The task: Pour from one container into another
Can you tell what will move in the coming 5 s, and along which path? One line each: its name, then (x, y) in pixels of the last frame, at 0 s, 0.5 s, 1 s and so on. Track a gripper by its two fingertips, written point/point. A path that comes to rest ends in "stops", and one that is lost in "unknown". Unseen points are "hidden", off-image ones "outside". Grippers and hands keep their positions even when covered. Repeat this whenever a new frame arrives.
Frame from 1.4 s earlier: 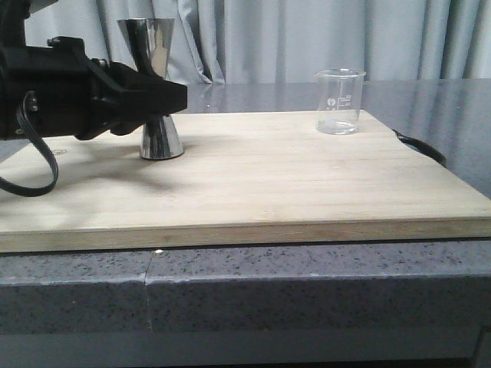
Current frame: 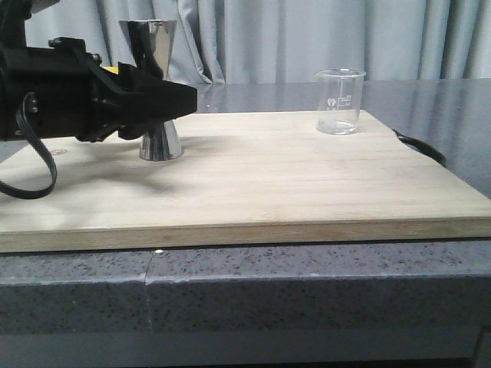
robot's left gripper: (177, 98)/(197, 99) (169, 97)/(202, 97) (151, 89)/(186, 88) (134, 62)/(170, 53) outside outside stops

